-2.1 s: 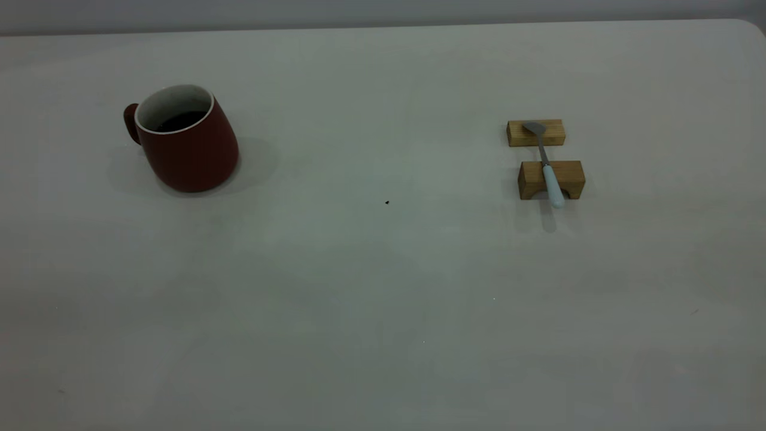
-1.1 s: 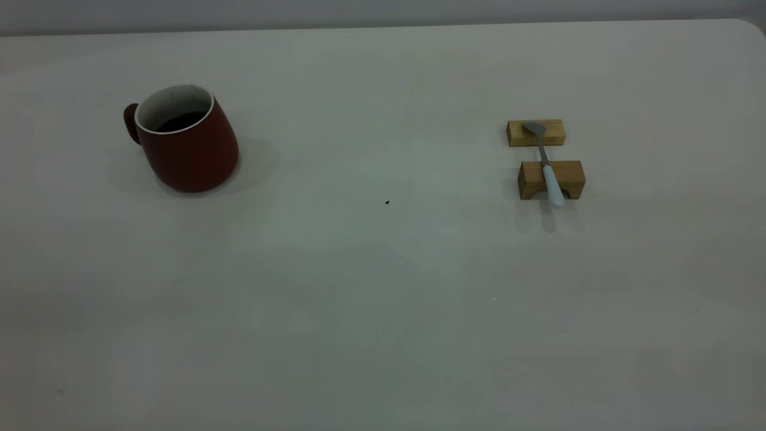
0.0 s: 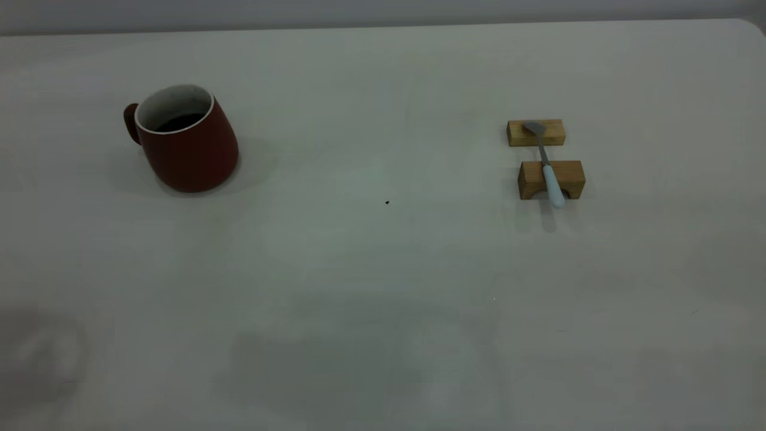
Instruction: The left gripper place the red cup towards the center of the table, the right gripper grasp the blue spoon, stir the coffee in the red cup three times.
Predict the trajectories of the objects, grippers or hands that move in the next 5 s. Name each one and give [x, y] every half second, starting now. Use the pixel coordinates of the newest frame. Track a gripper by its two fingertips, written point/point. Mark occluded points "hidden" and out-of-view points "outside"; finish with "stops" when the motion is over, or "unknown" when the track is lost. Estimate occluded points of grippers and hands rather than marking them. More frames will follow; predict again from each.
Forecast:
red cup: [184, 138] [184, 138] [184, 138] [184, 138] [184, 138] [214, 138] [297, 137] [362, 137] [379, 138] stops
robot's left gripper: outside outside outside/[27, 77] [102, 75]/[102, 103] [137, 84]/[122, 112] [183, 108]/[164, 135] [268, 108]/[257, 137] [345, 104]/[339, 137] [322, 44]/[321, 76] outside outside

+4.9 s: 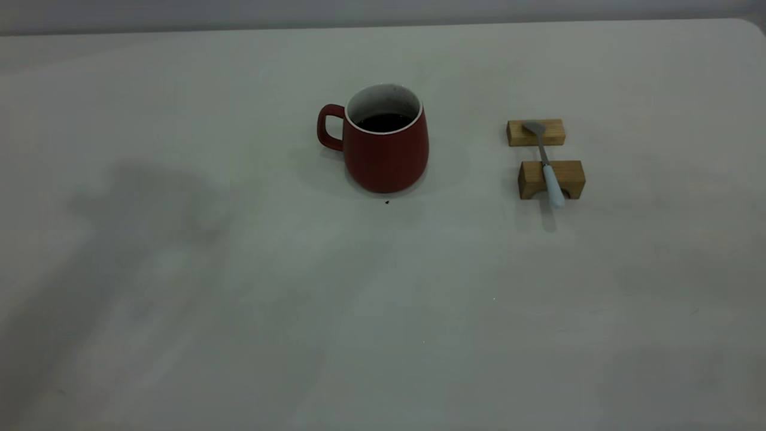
robot's right gripper: outside outside outside outside outside outside [656, 32]/[713, 50] [545, 140]/[600, 142] [530, 179]/[582, 179] [532, 197]/[583, 195] [529, 209]/[577, 208]

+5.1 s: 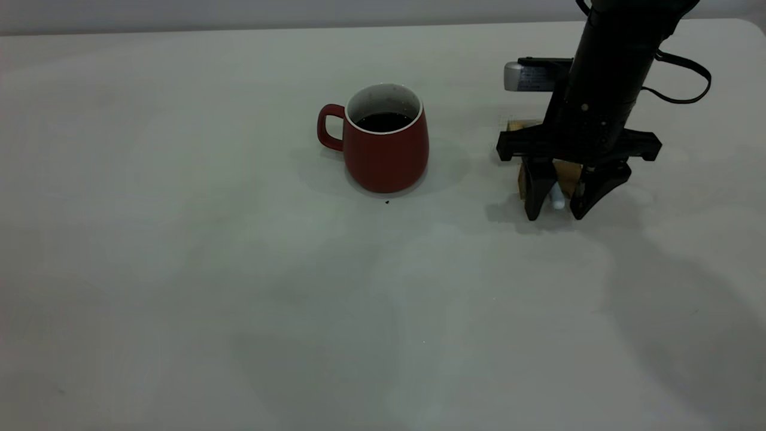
blue-handled spoon: [546, 164] [549, 156] [547, 66] hidden [390, 11] [369, 57] [369, 103] [385, 99] [390, 93] [381, 92] [372, 93]
robot's right gripper: [532, 210]/[575, 209] [552, 209]/[562, 209] [487, 98]/[499, 103] outside outside outside [344, 44]/[343, 51] [336, 29]/[335, 35] [320, 42]/[318, 49] [355, 46]/[353, 52] [362, 34]/[360, 40]

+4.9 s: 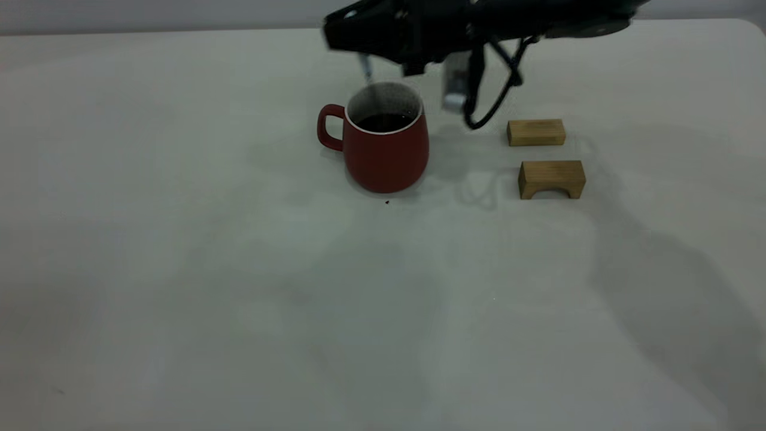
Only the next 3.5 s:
blue-handled spoon: [373, 91] [367, 101] [361, 120] stops
robot's right gripper: [337, 30]/[336, 36] [365, 52]/[363, 58] [354, 15]/[363, 64] [433, 9]/[466, 35] outside outside outside outside

